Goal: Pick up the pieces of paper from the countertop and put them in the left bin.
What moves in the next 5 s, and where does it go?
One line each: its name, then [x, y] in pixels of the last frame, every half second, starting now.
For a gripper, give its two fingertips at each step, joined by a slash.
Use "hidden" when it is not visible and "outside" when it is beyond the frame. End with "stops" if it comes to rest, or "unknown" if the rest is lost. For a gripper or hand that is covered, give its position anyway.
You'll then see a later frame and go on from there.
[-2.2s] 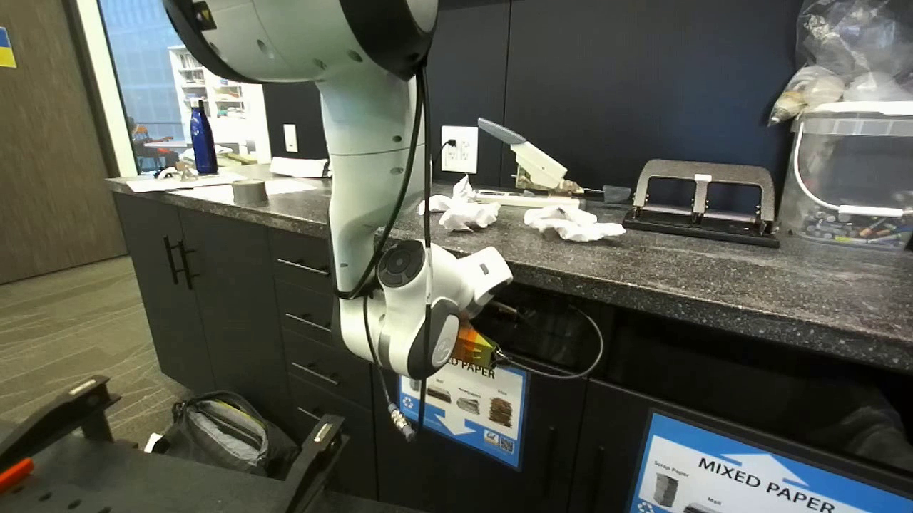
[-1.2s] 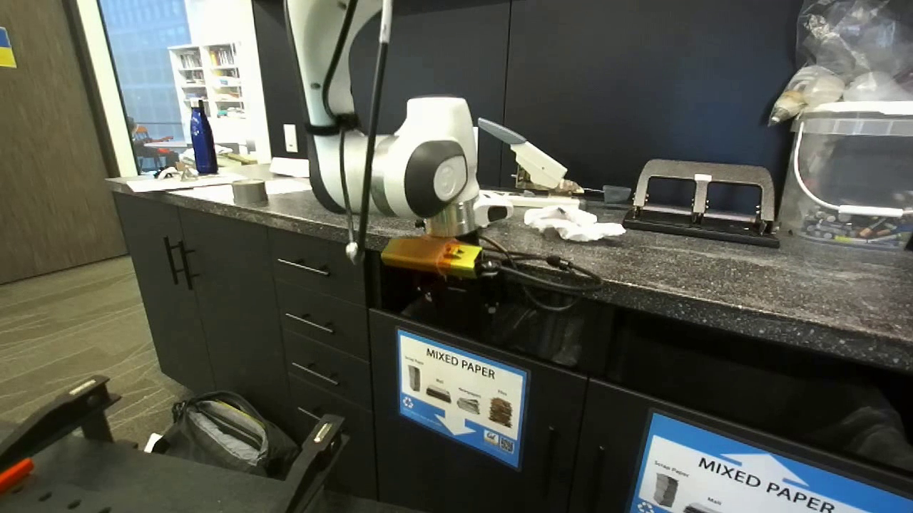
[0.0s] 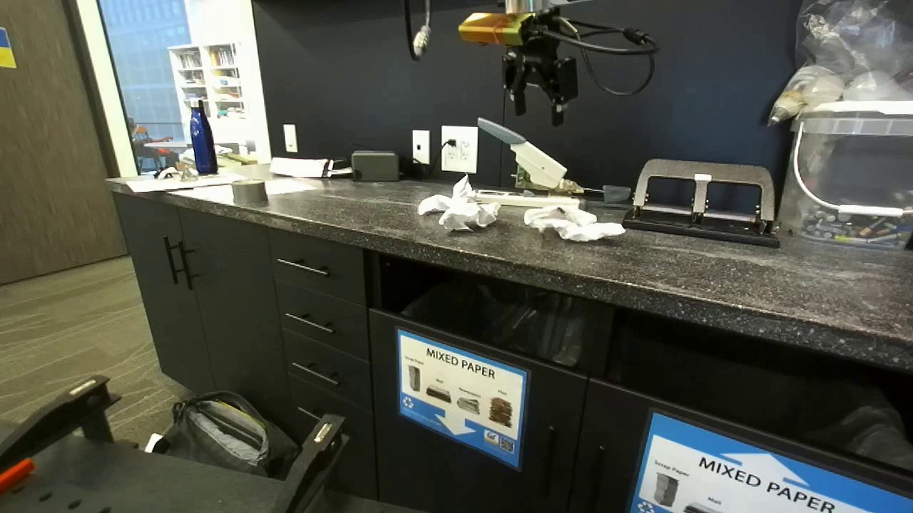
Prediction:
crumpled white paper: [572, 222] [572, 222] [572, 222] [572, 222] [572, 222] [572, 222] [571, 221] [570, 220] [557, 212] [529, 212] [498, 232]
gripper: [558, 124]/[522, 115] [574, 185]/[553, 175] [560, 183]/[554, 175] [567, 195]/[570, 185] [567, 218]/[574, 208] [565, 233]/[574, 223] [567, 238]/[571, 231] [569, 236]/[569, 235] [557, 226]/[555, 225] [530, 227]/[528, 226] [504, 247]/[502, 246]

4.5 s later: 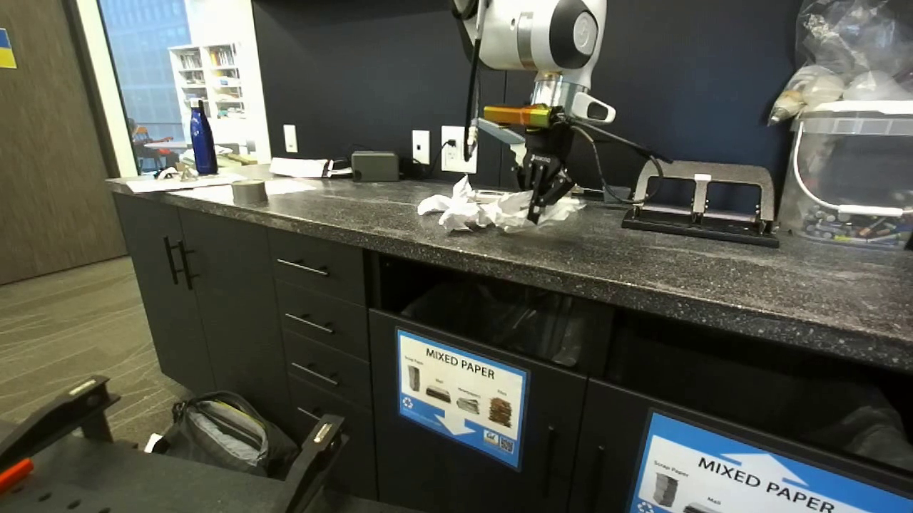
crumpled white paper: [531, 211] [500, 231] [433, 259] [403, 288] [389, 317] [377, 343] [407, 316] [447, 306] [457, 306] [467, 305] [475, 319]
gripper: [532, 226]/[530, 226] [506, 245]/[504, 245] [448, 266]/[446, 266] [390, 302]/[388, 302] [416, 317]/[414, 317] [384, 346]/[382, 346] [414, 315]/[413, 315] [455, 304]/[453, 303] [470, 307]/[469, 306] [474, 305]/[473, 304] [483, 310]/[472, 305]

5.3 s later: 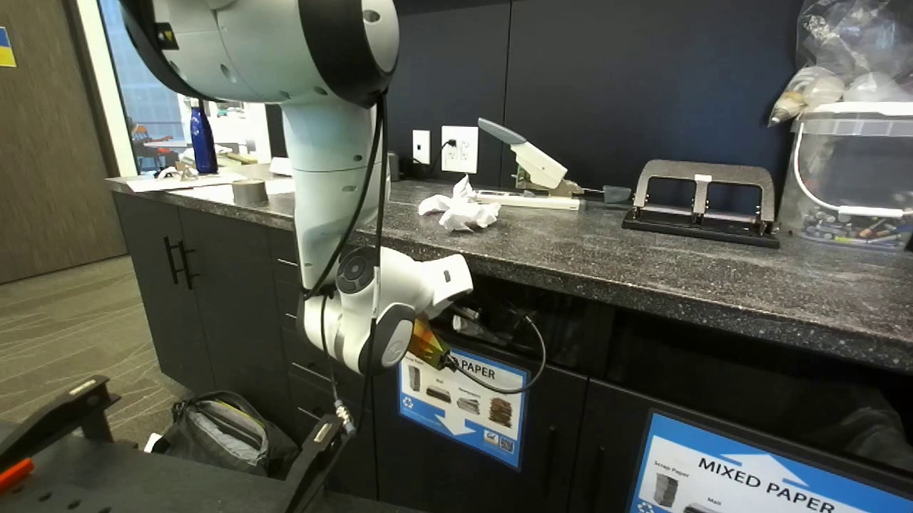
crumpled white paper: [468, 214] [468, 214] [468, 214] [468, 214] [468, 214] [468, 214] [468, 214] [471, 213] [482, 216] [477, 222] [439, 234]
gripper: [483, 314]/[459, 303] [461, 316]/[428, 300] [417, 316]/[383, 299] [387, 290]/[350, 273] [407, 236]/[368, 223] [454, 198]/[415, 192] [470, 214]/[433, 212] [481, 217]/[453, 218] [488, 223]/[480, 223] [478, 229]/[473, 230] [433, 245]/[428, 245]

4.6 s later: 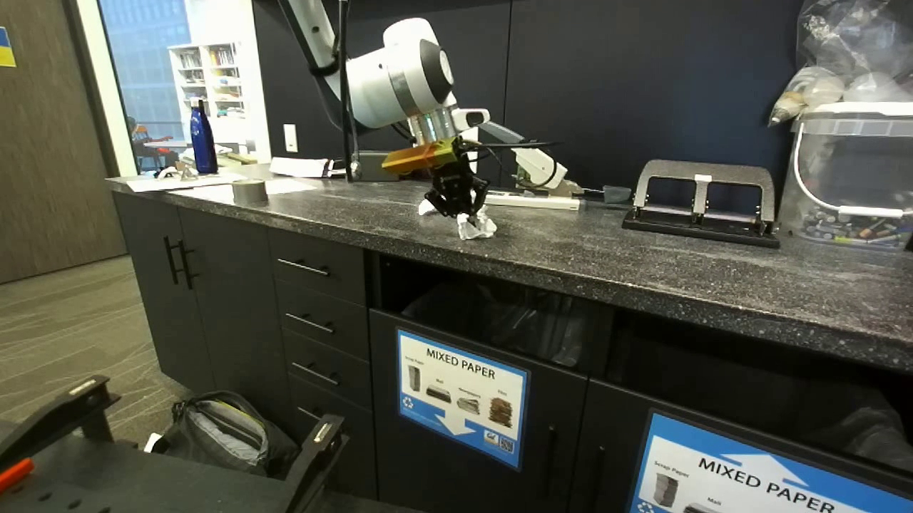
crumpled white paper: [475, 224] [430, 245] [403, 295] [424, 321] [424, 318] [433, 294] [450, 297] [468, 302] hidden hidden hidden
gripper: [472, 232]/[467, 232] [419, 253]/[414, 253] [392, 305]/[388, 304] [413, 341]/[408, 340] [415, 336]/[411, 335] [428, 302]/[424, 300] [448, 309]/[444, 307] [466, 301]/[456, 297] [474, 303]/[445, 294] [443, 310]/[410, 299] [402, 291]/[366, 282]

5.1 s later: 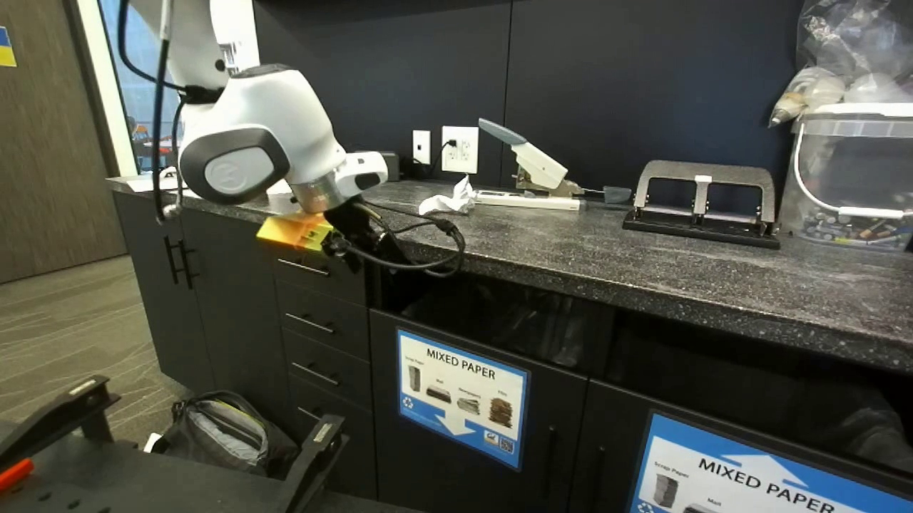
crumpled white paper: [449, 200] [449, 200] [449, 200] [449, 200] [449, 200] [452, 200] [453, 201] [457, 206] [451, 217] [426, 225] [390, 251]
gripper: [396, 278]/[359, 270] [420, 214]/[380, 210] [437, 158]/[400, 151] [464, 177]/[429, 173] [483, 195]/[449, 192] [479, 206]/[456, 204] [470, 207]/[463, 207] [479, 211]/[474, 211] [478, 220]/[473, 221] [451, 229]/[446, 230] [420, 244]/[415, 244]

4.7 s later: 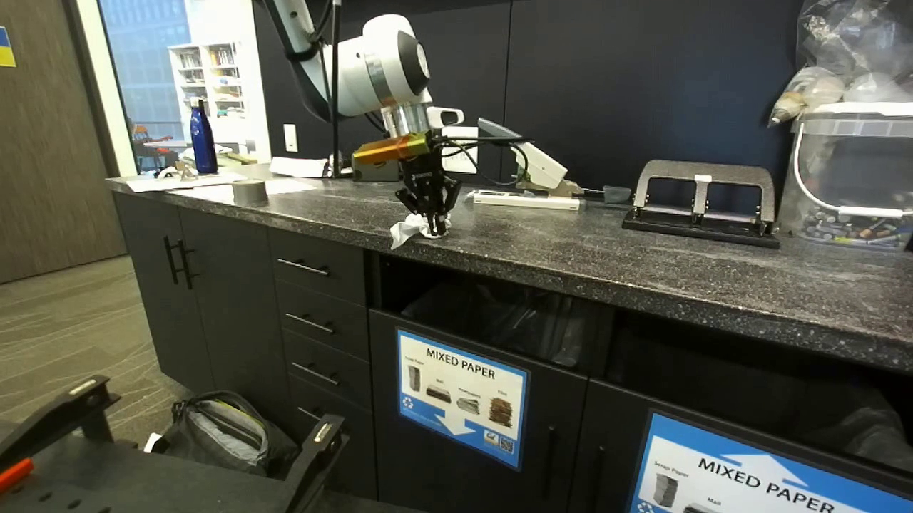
crumpled white paper: [418, 228] [379, 265] [383, 317] [422, 317] [427, 334] [441, 316] [454, 303] [467, 309] [478, 319] hidden hidden
gripper: [442, 232]/[437, 233] [405, 263]/[399, 263] [413, 312]/[408, 311] [441, 313]/[436, 312] [441, 344]/[437, 343] [462, 300]/[458, 299] [475, 299]/[471, 297] [484, 297]/[480, 295] [475, 316]/[453, 308] [457, 310]/[424, 296] [408, 308]/[370, 294]

